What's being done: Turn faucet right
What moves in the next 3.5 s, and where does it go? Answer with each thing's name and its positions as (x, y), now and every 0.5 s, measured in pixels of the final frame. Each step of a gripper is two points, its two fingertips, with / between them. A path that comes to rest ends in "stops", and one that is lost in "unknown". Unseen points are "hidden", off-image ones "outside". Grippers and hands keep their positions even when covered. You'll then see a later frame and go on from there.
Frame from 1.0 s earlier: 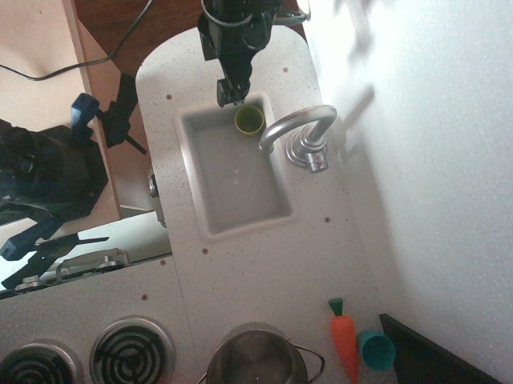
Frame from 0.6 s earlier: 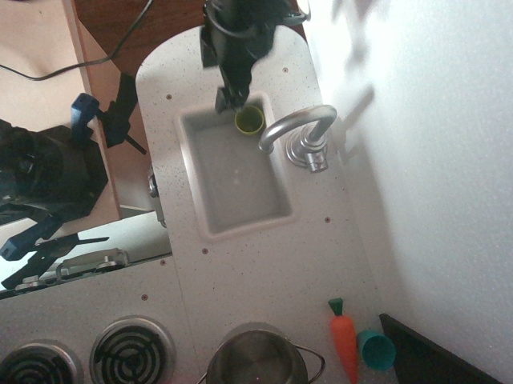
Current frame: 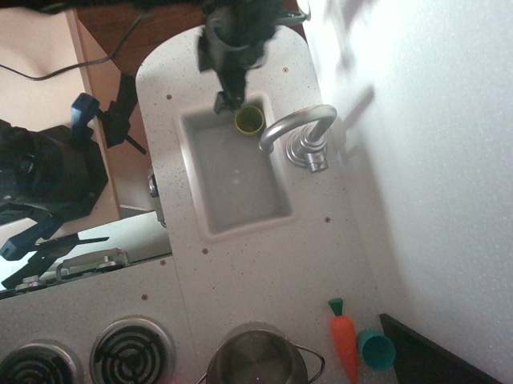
silver curved faucet: (303, 132) (303, 132) (303, 132) (303, 132) (305, 134) (311, 143) (321, 149) (323, 149)
black robot gripper: (231, 110)/(238, 109) (226, 130)/(232, 128) (247, 126)/(254, 125) (254, 136)/(262, 134) (289, 128)/(296, 126) (294, 141)/(302, 139) (310, 152)/(318, 150) (377, 194)/(388, 190)

